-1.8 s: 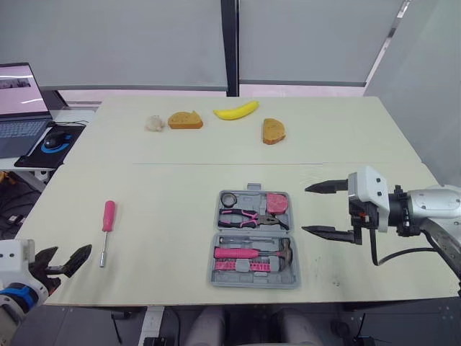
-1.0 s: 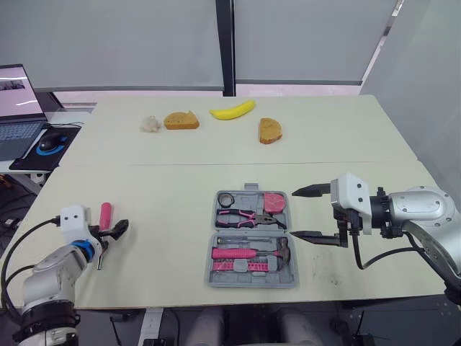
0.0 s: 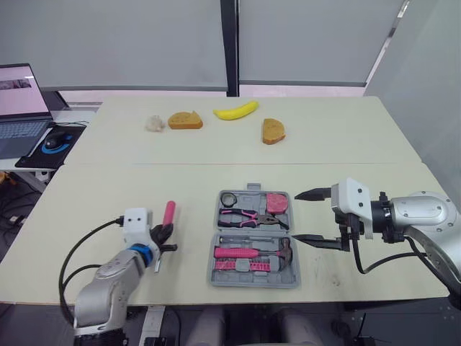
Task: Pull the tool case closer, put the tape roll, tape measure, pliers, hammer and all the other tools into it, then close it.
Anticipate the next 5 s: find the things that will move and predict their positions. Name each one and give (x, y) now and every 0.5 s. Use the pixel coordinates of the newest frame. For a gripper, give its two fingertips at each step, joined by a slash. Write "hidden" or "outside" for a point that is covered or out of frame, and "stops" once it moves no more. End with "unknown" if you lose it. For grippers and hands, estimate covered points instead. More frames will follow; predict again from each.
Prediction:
pink-handled screwdriver: (166, 230) (175, 232) (181, 233) (182, 233) (182, 233) (182, 232) (182, 232) (182, 232) (181, 233) (178, 234) (175, 235)
left gripper: (161, 226)/(172, 224) (170, 228)/(186, 226) (165, 232)/(189, 228) (149, 236)/(180, 232) (145, 229)/(177, 227) (141, 211)/(173, 213) (137, 192)/(169, 199) (134, 195)/(165, 203) (130, 197)/(161, 206) (144, 208)/(174, 212) (157, 219)/(187, 219)
right gripper: (294, 198)/(291, 236) (295, 200)/(292, 237) (296, 201)/(293, 239) (294, 199)/(292, 238) (289, 194)/(287, 234) (287, 195)/(285, 236) (285, 196)/(282, 238) (277, 198)/(276, 240) (270, 200)/(269, 241) (260, 203)/(258, 245) (251, 206)/(247, 249)

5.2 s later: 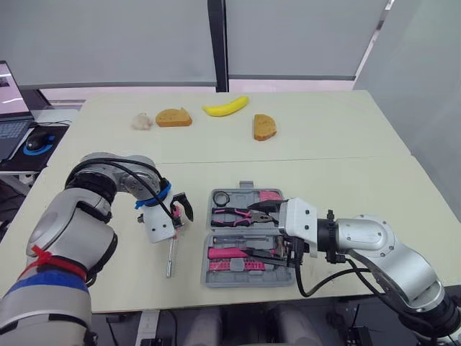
pink-handled screwdriver: (174, 235) (174, 237) (160, 239) (165, 221) (162, 244) (145, 250) (161, 244) (168, 233) stops
left gripper: (163, 223)/(192, 221) (167, 230)/(183, 228) (155, 233)/(166, 231) (161, 223)/(171, 215) (158, 246)/(167, 236) (142, 247)/(146, 257) (158, 241)/(168, 247) (163, 227)/(174, 231) (162, 224)/(178, 231) (162, 220)/(183, 231) (163, 220)/(184, 229)
right gripper: (247, 207)/(243, 250) (249, 207)/(244, 250) (249, 207)/(243, 249) (249, 208)/(242, 249) (246, 216)/(242, 258) (246, 218)/(242, 259) (246, 215)/(242, 257) (245, 216)/(241, 257) (245, 216)/(241, 259) stops

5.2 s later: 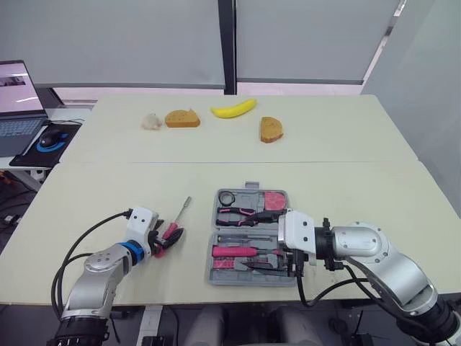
pink-handled screwdriver: (171, 231) (171, 231) (202, 246) (246, 278) (248, 272) (246, 271) (243, 269) (241, 272) (244, 277) stops
left gripper: (164, 220)/(184, 228) (171, 225)/(179, 228) (205, 239)/(208, 251) (249, 272)/(250, 286) (252, 268)/(254, 280) (251, 267)/(253, 279) (249, 264)/(251, 275) (246, 267)/(248, 279) (249, 260)/(249, 283) (245, 243)/(243, 273) (242, 265)/(242, 270)
right gripper: (245, 218)/(241, 263) (249, 216)/(244, 259) (291, 221)/(286, 265) (302, 246)/(301, 293) (302, 248)/(301, 296) (303, 247)/(301, 293) (301, 246)/(300, 293) (301, 243)/(300, 290) stops

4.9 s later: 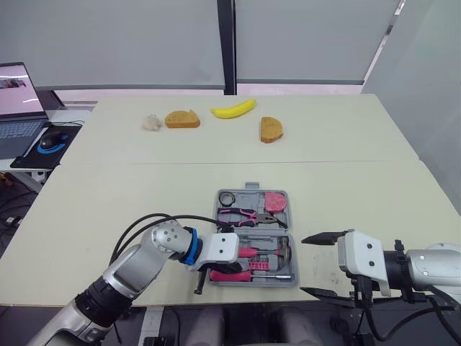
pink-handled screwdriver: (245, 277) (245, 276) (245, 276) (245, 276) (244, 276) (244, 275) (242, 276) (244, 282) (244, 286) (242, 288) (240, 289)
grey tool case: (253, 239) (253, 239) (253, 239) (253, 239) (252, 239) (252, 239) (250, 238) (250, 242) (250, 245) stops
left gripper: (241, 265)/(241, 270) (242, 266)/(242, 271) (238, 257)/(238, 261) (210, 210)/(210, 214) (202, 217)/(202, 219) (209, 228)/(209, 231) (216, 229)/(216, 231) (216, 235)/(216, 237) (216, 238)/(215, 240) stops
right gripper: (301, 241)/(300, 288) (301, 241)/(300, 287) (306, 236)/(303, 280) (331, 211)/(321, 246) (316, 218)/(312, 231) (297, 229)/(296, 232) (284, 230)/(284, 232) (282, 232)/(282, 234) (281, 235)/(281, 236) (281, 237)/(281, 239) (281, 240)/(281, 241)

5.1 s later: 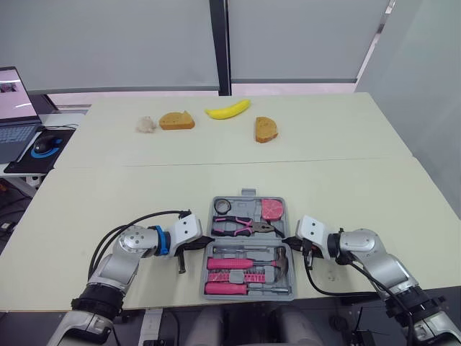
left gripper: (215, 239)/(215, 241) (214, 241)/(214, 243) (210, 244)/(210, 246) (221, 259)/(221, 262) (236, 278)/(236, 280) (241, 280)/(241, 283) (244, 280)/(244, 283) (245, 281)/(245, 284) (245, 281)/(245, 284) (239, 283)/(239, 286) (220, 286)/(220, 289)
right gripper: (281, 240)/(281, 241) (280, 240)/(280, 241) (282, 240)/(282, 241) (291, 240)/(291, 242) (303, 241)/(303, 244) (298, 236)/(298, 239) (281, 218)/(281, 220) (270, 210)/(270, 212) (262, 205)/(261, 208) (257, 199)/(253, 206) (265, 201)/(256, 230)

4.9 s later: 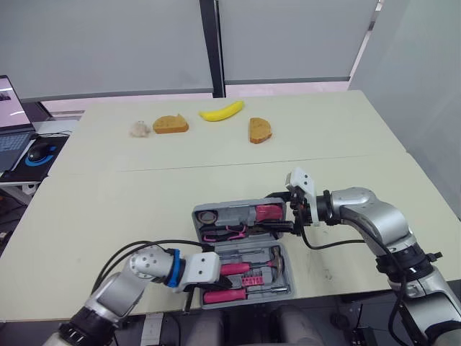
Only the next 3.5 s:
grey tool case: (243, 253) (248, 262) (250, 268) (253, 273) (257, 271) (255, 271) stops
left gripper: (232, 283)/(232, 286) (171, 298)/(171, 302) (188, 282)/(188, 285) (204, 267)/(203, 270) (212, 261)/(211, 264) (209, 272)/(209, 275) (207, 275)/(207, 278) (206, 276)/(206, 279)
right gripper: (264, 197)/(254, 224) (269, 216)/(264, 252) (293, 237)/(293, 268) (312, 255)/(315, 280) (310, 258)/(313, 275) (306, 255)/(308, 272) (297, 249)/(298, 266) (295, 248)/(297, 265)

